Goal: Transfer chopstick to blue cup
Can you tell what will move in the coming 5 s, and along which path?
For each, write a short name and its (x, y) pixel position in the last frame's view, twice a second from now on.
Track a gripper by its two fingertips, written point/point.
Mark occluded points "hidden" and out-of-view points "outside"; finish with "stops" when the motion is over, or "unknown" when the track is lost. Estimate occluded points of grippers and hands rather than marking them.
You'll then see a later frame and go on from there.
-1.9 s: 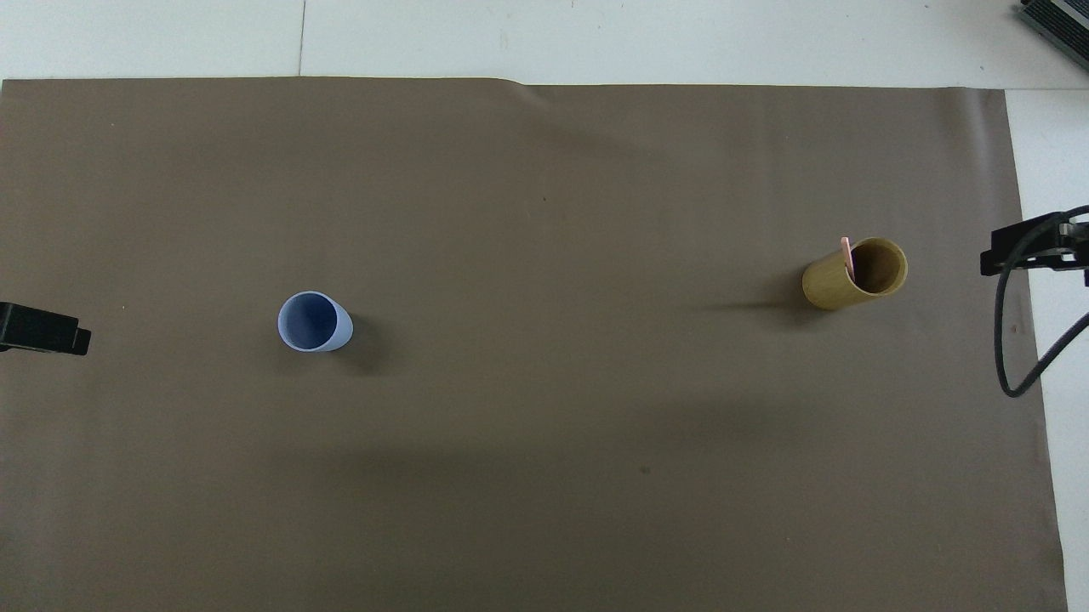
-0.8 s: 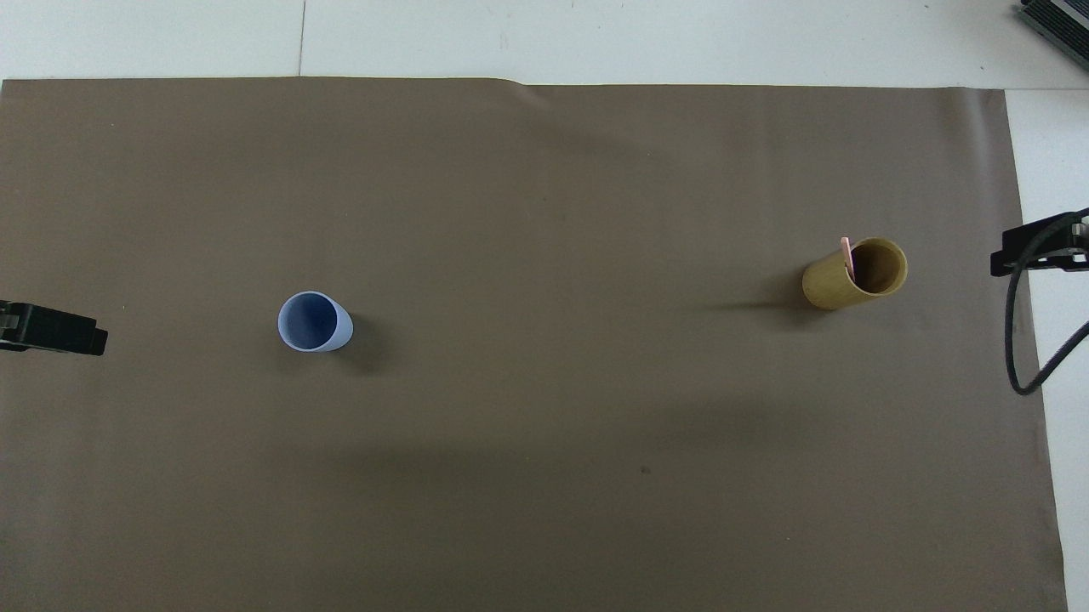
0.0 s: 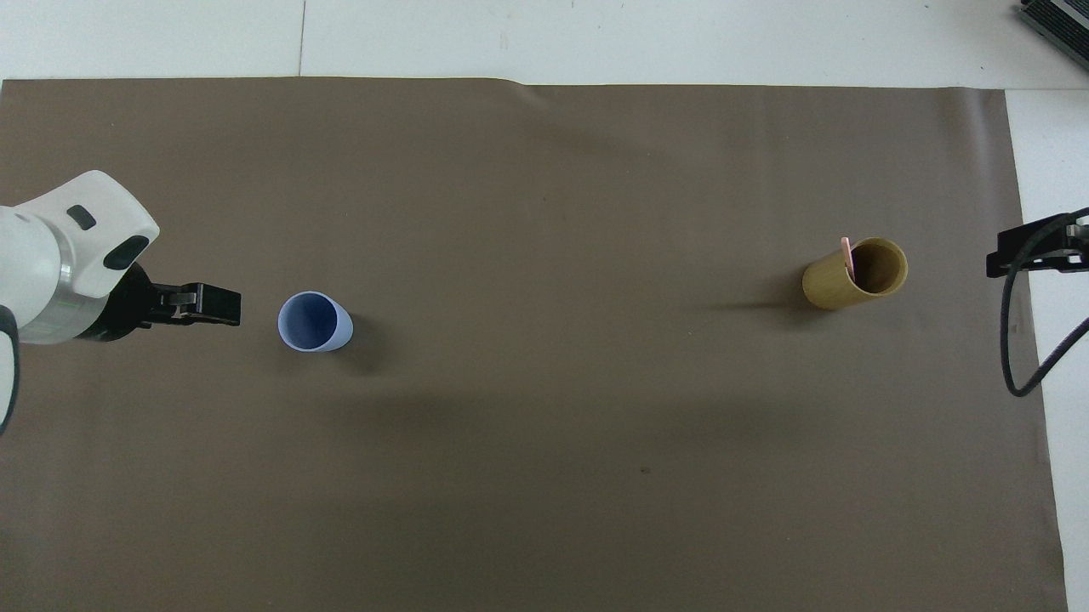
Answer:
blue cup: (315, 321) (315, 321) (315, 321) (315, 321) (319, 321) (335, 320) (409, 337) (513, 350) (566, 360) (555, 371) (548, 376)
robot's left gripper: (230, 312)/(146, 315) (248, 311)/(174, 320) (278, 326)/(208, 334) (308, 326)/(244, 334) (311, 333)/(291, 334) (293, 309)/(290, 309) (388, 337)/(385, 336) (500, 349)/(496, 348) (539, 354)/(535, 354) (525, 369)/(522, 368) (518, 372)/(514, 372)

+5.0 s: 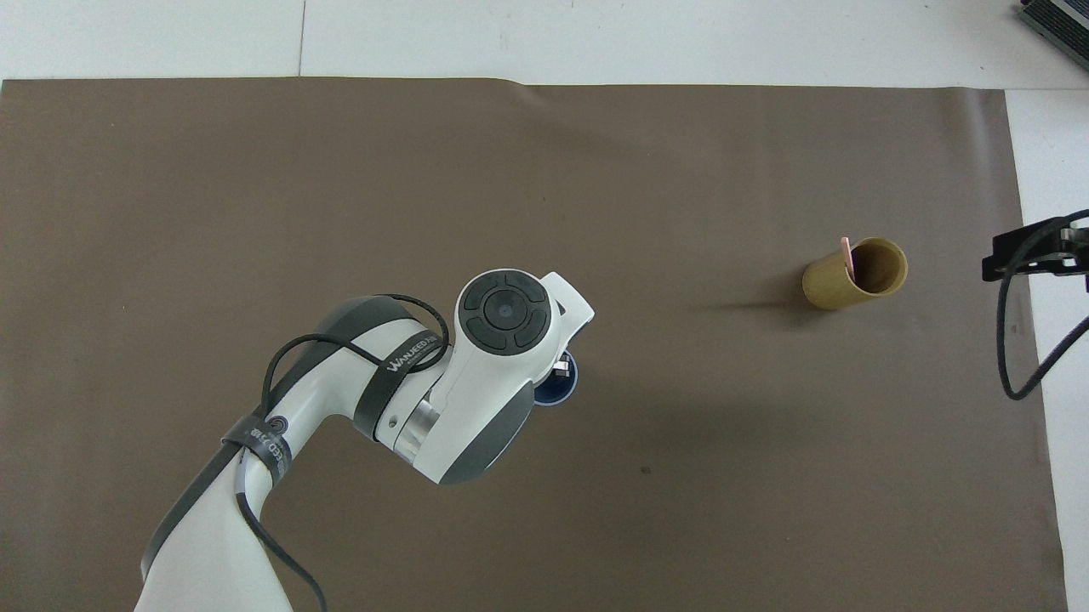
pink chopstick: (849, 267) (849, 267) (849, 267) (849, 267) (849, 267) (849, 267) hidden hidden hidden (913, 253) (898, 238)
robot's left gripper: (518, 372)/(515, 372) (525, 377)/(520, 377) (547, 371)/(499, 375) (485, 296)/(415, 312) (323, 298)/(243, 308) (177, 306)/(97, 307) (108, 298)/(11, 293) (85, 313)/outside (76, 310)/outside (83, 312)/outside (85, 316)/outside
robot's right gripper: (1087, 280)/(990, 269) (1087, 280)/(990, 269) (1087, 280)/(990, 269) (1085, 277)/(988, 267) (980, 234)/(892, 233) (899, 222)/(830, 230) (859, 242)/(814, 250) (851, 243)/(840, 245) (875, 237)/(865, 239) (952, 225)/(940, 226) (946, 212)/(935, 212)

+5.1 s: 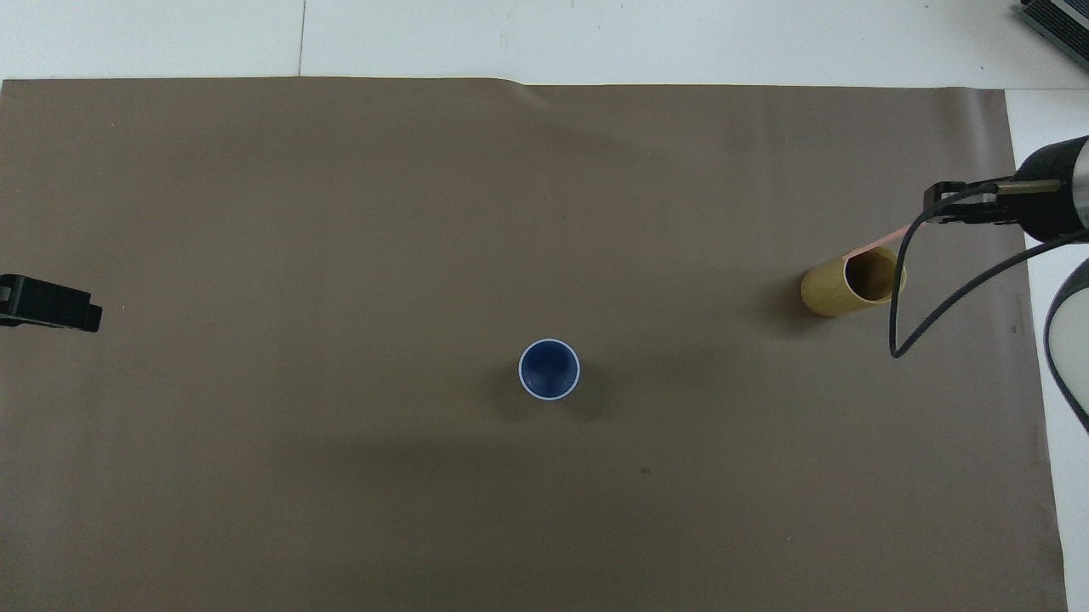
pink chopstick: (895, 235) (776, 250) (645, 308) (594, 350) hidden hidden hidden hidden (572, 345) stops
robot's right gripper: (939, 211)/(928, 211) (815, 226)/(807, 226) (681, 284)/(672, 286) (604, 347)/(596, 349) (569, 347)/(562, 350) (570, 348)/(563, 350) (577, 341)/(549, 349) (629, 310)/(556, 325) (783, 291)/(705, 289) (942, 285)/(853, 273) (1029, 264)/(929, 248)

